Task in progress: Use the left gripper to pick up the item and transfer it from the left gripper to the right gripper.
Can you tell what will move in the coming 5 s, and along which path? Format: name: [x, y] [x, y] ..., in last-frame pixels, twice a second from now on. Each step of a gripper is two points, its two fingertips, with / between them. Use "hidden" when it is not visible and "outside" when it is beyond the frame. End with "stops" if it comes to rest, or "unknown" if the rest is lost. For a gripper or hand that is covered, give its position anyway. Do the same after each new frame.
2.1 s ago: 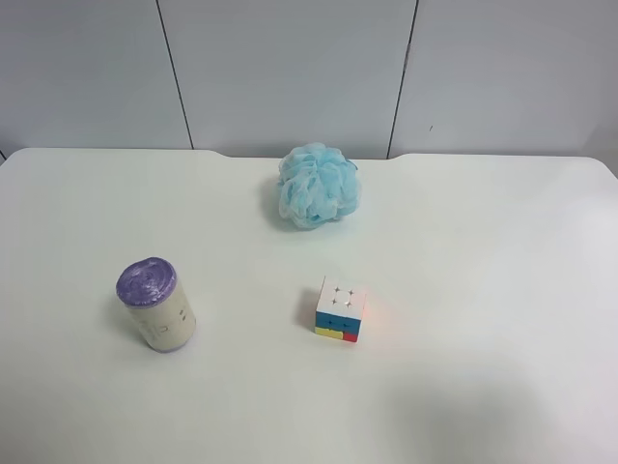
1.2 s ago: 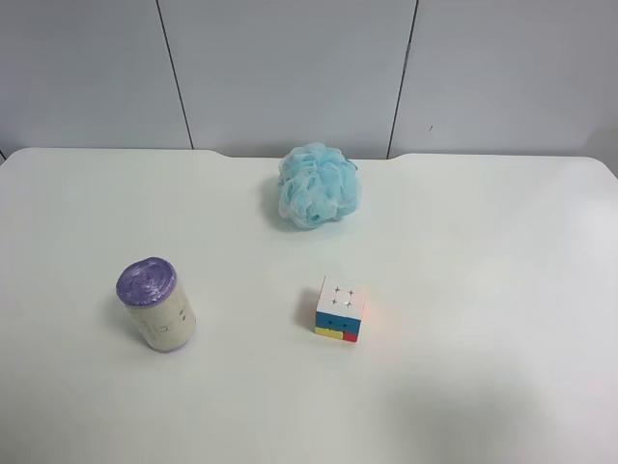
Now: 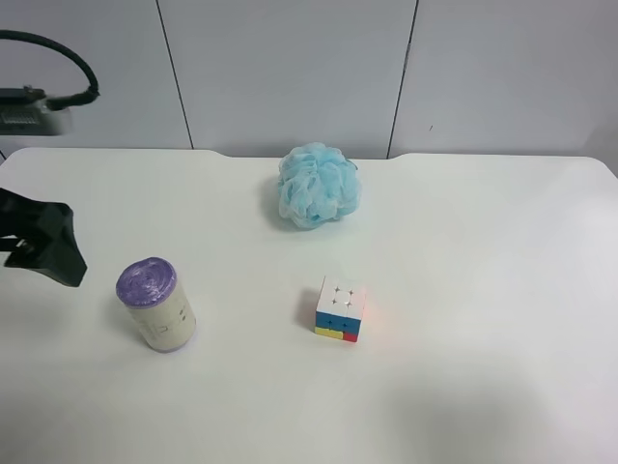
purple bag roll with cream label: [156, 304] [156, 304] [156, 304] [157, 304] [158, 300] [157, 284] [212, 261] [228, 269] [243, 272] [253, 281] [256, 283]
left gripper: [79, 284]/[0, 278] [144, 272]/[47, 267] [174, 290]/[85, 288] [179, 304]/[103, 301] [178, 297]/[122, 296] [176, 280]/[118, 279] [221, 247]/[166, 257] [234, 253]/[178, 264] [245, 251]/[187, 266] [252, 255]/[192, 272] [254, 257]/[193, 274]
right gripper: outside outside outside outside outside outside outside outside outside [598, 275]/[616, 193] [478, 281]/[530, 199]

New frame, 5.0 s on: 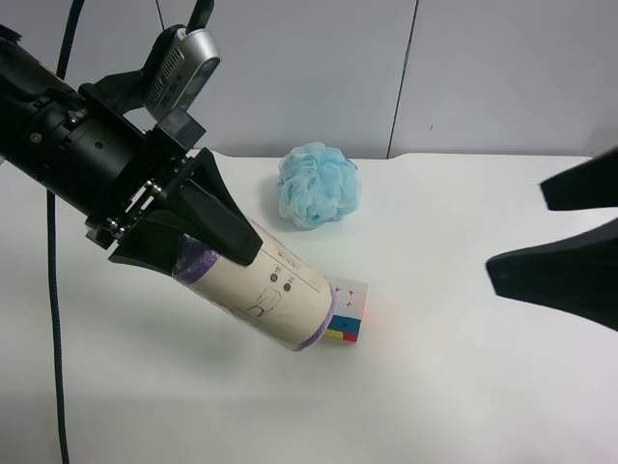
purple bag roll with cream label: [256, 283] [256, 283] [265, 275] [287, 250] [289, 248] [294, 245] [304, 251] stops
left gripper: [254, 257]/[193, 274] [254, 257]/[193, 274] [262, 248]/[201, 271] [284, 215]/[219, 253] [286, 212]/[221, 251] [290, 208]/[227, 246] [300, 194]/[222, 254] [240, 157]/[197, 231] [112, 180]/[60, 205] outside outside
right gripper: [491, 276]/[544, 196] [338, 334]/[377, 225] [289, 354]/[322, 235] [283, 336]/[319, 215] [290, 311]/[319, 224] [296, 301]/[322, 221] [304, 310]/[326, 226] stops

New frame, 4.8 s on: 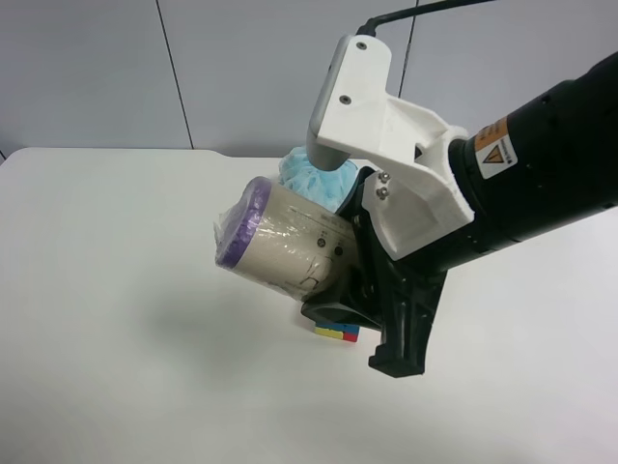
purple bag roll with cream label: [305, 251] [304, 251] [297, 238] [391, 210] [494, 186] [495, 215] [471, 244] [462, 260] [457, 271] stops
right gripper: [304, 310]/[326, 226] [302, 311]/[325, 227] [294, 301]/[320, 216] [374, 259]/[416, 203] [466, 223]/[516, 188] [471, 245]/[517, 217] [452, 270]/[496, 246] [444, 285]/[487, 263] [432, 289]/[488, 270] [430, 282]/[496, 266] [444, 274]/[511, 258]

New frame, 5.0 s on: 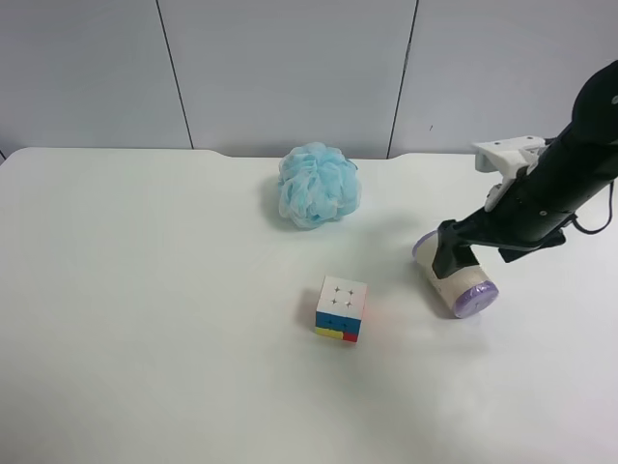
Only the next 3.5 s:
right gripper: [438, 275]/[506, 259] [510, 269]/[573, 249] [595, 265]/[616, 240] outside outside outside outside outside

